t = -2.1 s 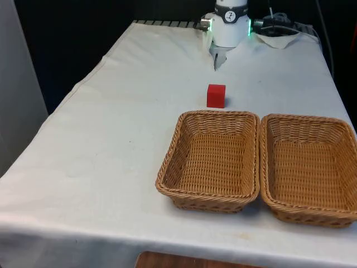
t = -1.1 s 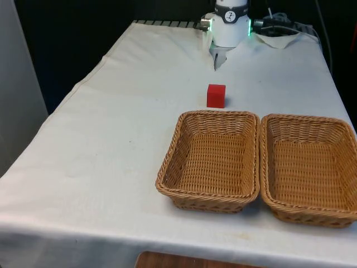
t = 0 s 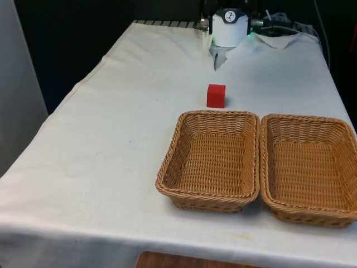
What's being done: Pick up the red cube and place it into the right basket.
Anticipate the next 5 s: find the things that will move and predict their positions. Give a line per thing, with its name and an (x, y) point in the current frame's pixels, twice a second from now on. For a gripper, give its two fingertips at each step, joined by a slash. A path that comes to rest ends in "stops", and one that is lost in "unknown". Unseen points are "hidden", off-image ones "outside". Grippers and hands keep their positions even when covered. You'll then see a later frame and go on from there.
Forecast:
red cube: (216, 96) (216, 96) (216, 96) (216, 96) (216, 96) (216, 96) (216, 96) (214, 96) (214, 91) (216, 84) (218, 76)
black two-finger gripper: (210, 34)/(248, 35) (207, 49)/(243, 50) (209, 63)/(244, 65) (208, 75)/(242, 77) (203, 83)/(237, 86) (198, 92)/(231, 95) (198, 96)/(227, 98) (201, 98)/(224, 100) (204, 94)/(224, 96) (206, 87)/(227, 88) (208, 80)/(230, 81)

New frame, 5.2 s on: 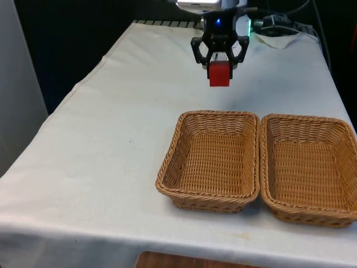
red cube: (219, 74) (217, 84) (214, 95) (211, 109) (210, 129) (210, 146) (211, 151) stops
black two-finger gripper: (209, 78)/(231, 78) (206, 89)/(229, 89) (202, 100)/(227, 100) (198, 114)/(225, 114) (197, 134)/(224, 134) (195, 148)/(227, 148) (191, 148)/(233, 148) (190, 139)/(233, 139) (191, 114)/(235, 111) (190, 90)/(235, 87) (189, 69)/(234, 66)

